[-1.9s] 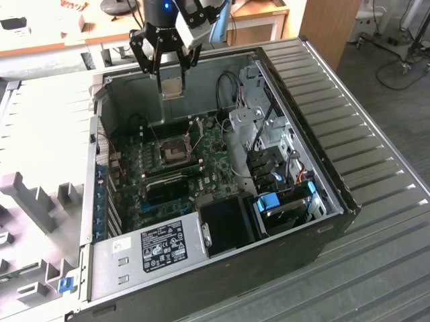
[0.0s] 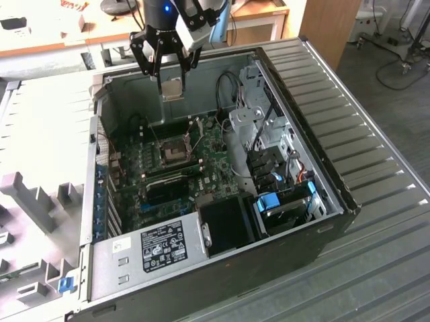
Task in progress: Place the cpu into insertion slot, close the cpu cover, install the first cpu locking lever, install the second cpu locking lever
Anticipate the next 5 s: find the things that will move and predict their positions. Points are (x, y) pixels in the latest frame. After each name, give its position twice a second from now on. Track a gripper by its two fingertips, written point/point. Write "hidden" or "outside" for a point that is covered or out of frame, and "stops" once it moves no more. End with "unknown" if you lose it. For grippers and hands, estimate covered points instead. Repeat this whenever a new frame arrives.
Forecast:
square silver CPU: (172, 90) (172, 91) (172, 92) (172, 93) (172, 94) (172, 95) (173, 96) (173, 98) (173, 100) stops
black two-finger gripper: (161, 94)/(184, 91) (161, 95)/(184, 91) (161, 96)/(184, 92) (161, 97)/(184, 93) (161, 98)/(184, 94) (161, 99)/(184, 95) (161, 100)/(184, 96) (161, 101)/(184, 98) (162, 103)/(184, 100) stops

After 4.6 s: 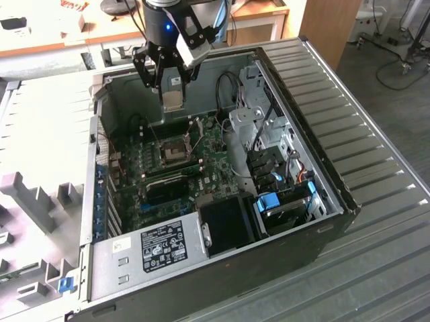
square silver CPU: (173, 101) (173, 102) (173, 103) (173, 104) (174, 105) (174, 106) (174, 107) (174, 108) (174, 109) stops
black two-finger gripper: (162, 104)/(184, 101) (162, 105)/(184, 102) (163, 107)/(185, 104) (163, 108)/(185, 105) (163, 108)/(185, 106) (163, 109)/(185, 108) (163, 109)/(185, 109) (164, 109)/(185, 111) (164, 110)/(185, 112) (165, 110)/(185, 114) (166, 111)/(185, 116)

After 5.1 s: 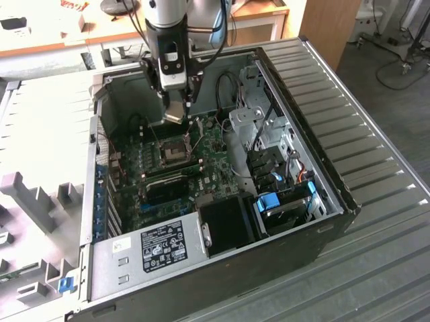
black two-finger gripper: (166, 111)/(185, 117) (167, 111)/(185, 119) (168, 111)/(185, 120) (168, 111)/(185, 121) (169, 111)/(184, 123) (170, 112)/(184, 123) stops

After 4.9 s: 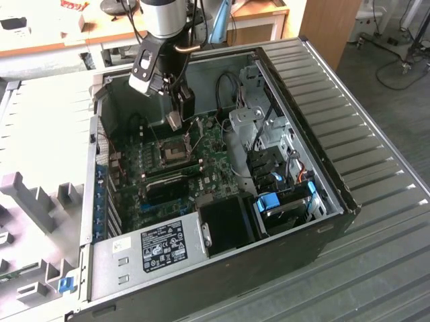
square silver CPU: (177, 119) (177, 119) (177, 119) (177, 119) (177, 119) (176, 120) (176, 120) (176, 120) (176, 121) (173, 123) (171, 126)
black two-finger gripper: (173, 112)/(183, 126) (173, 112)/(182, 126) (173, 112)/(182, 127) (173, 113)/(181, 127) (173, 113)/(181, 127) (173, 113)/(180, 128) (173, 113)/(180, 128) (173, 113)/(180, 128) (173, 114)/(180, 129) (170, 116)/(177, 131) (169, 119)/(175, 134)

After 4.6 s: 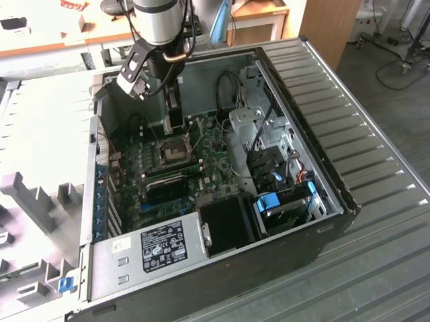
square silver CPU: (173, 123) (171, 126) (170, 128) (170, 129) (170, 130) (170, 130) (171, 131) (171, 131) (171, 132) stops
black two-finger gripper: (170, 117)/(177, 131) (168, 120)/(175, 134) (167, 122)/(174, 136) (167, 122)/(174, 137) (167, 123)/(174, 138) (168, 123)/(174, 138) (168, 124)/(175, 139) (168, 124)/(175, 139) (168, 126)/(175, 140) stops

